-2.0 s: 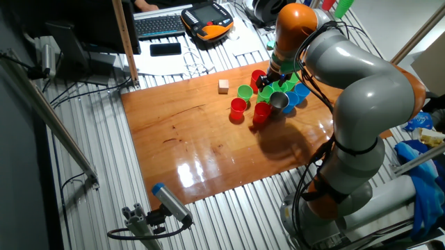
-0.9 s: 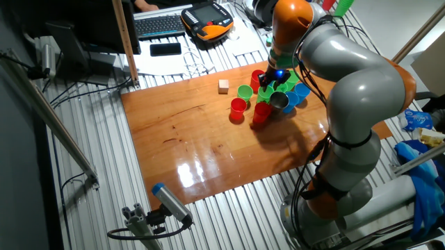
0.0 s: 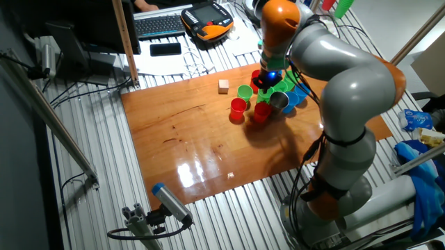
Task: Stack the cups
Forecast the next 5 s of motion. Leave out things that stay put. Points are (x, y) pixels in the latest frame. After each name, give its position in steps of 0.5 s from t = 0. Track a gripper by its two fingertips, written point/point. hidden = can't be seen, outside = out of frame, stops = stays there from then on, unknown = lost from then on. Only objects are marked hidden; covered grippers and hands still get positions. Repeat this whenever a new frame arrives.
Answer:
red plastic cup: (261, 113) (261, 113) (261, 113) (261, 113) (261, 113) (261, 113) (262, 112) (260, 111) (261, 108) (262, 105) (262, 102)
gripper: (263, 92)/(263, 92) (260, 96)/(262, 95) (254, 102)/(260, 101) (252, 104)/(258, 104) (252, 106)/(257, 106) (251, 108)/(257, 107) (254, 108)/(254, 108) (250, 106)/(251, 106) (252, 100)/(252, 99) stops

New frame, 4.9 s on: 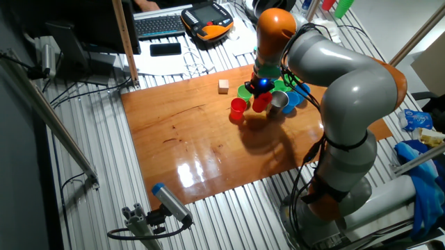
red plastic cup: (262, 102) (261, 103) (261, 102) (261, 102) (258, 101) (254, 101) (249, 100) (246, 102) (243, 105) stops
gripper: (254, 97)/(255, 97) (254, 97)/(254, 97) (254, 96)/(255, 96) (254, 96)/(255, 96) (254, 96)/(254, 96) (248, 93)/(249, 93) (242, 93)/(243, 93) (239, 96)/(240, 96) (238, 97)/(238, 97) (234, 98)/(239, 100) (232, 99)/(238, 101)

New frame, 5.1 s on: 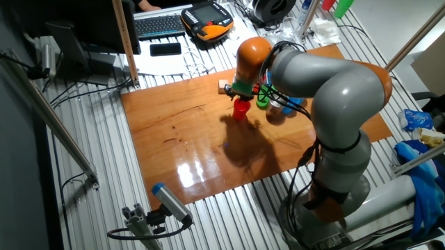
red plastic cup: (241, 108) (241, 108) (241, 108) (244, 104) (248, 98) (251, 93) (250, 89) (248, 85) (247, 87) (243, 91) (245, 92)
red plastic cup: (241, 110) (241, 110) (241, 110) (243, 106) (247, 100) (250, 96) (248, 92) (247, 87) (246, 89) (243, 93) (244, 94)
gripper: (232, 99)/(237, 101) (231, 100)/(237, 102) (232, 103)/(238, 104) (235, 100)/(236, 100) (240, 96)/(241, 96) (246, 84)/(246, 84) (245, 78)/(246, 78) (241, 80)/(242, 81) (240, 82)/(241, 83) (237, 84)/(240, 85) (233, 83)/(242, 87)

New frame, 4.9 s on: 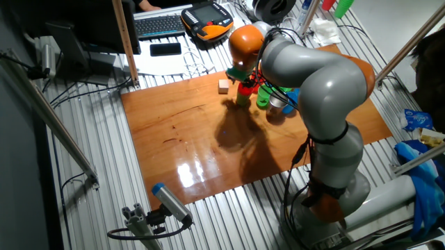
red plastic cup: (245, 92) (244, 94) (244, 94) (246, 92) (250, 87) (257, 84) (264, 80) (269, 80) (268, 85) (265, 90) (264, 91)
red plastic cup: (244, 94) (244, 95) (244, 95) (245, 93) (249, 89) (256, 85) (263, 82) (268, 82) (268, 87) (265, 92) (264, 92)
green plastic cup: (243, 96) (243, 97) (243, 97) (244, 95) (248, 92) (255, 88) (262, 85) (266, 84) (266, 89) (264, 94) (264, 94)
gripper: (234, 83)/(241, 87) (232, 85)/(241, 90) (233, 88)/(241, 92) (238, 90)/(241, 91) (241, 86)/(242, 87) (249, 82)/(250, 83) (258, 76)/(259, 76) (259, 78)/(261, 78) (260, 82)/(261, 82) (258, 83)/(260, 83) (253, 78)/(261, 80)

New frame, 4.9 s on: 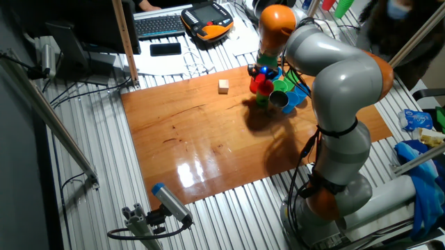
red plastic cup: (257, 81) (257, 81) (257, 81) (257, 81) (257, 81) (257, 81) (257, 81) (258, 81) (258, 81) (260, 79) (265, 73)
gripper: (255, 80)/(261, 82) (247, 73)/(257, 76) (245, 75)/(255, 77) (245, 75)/(252, 77) (246, 75)/(251, 77) (246, 74)/(252, 76) (247, 69)/(256, 73) (247, 71)/(255, 75) (249, 75)/(255, 77) (252, 74)/(252, 74) (257, 68)/(257, 69)

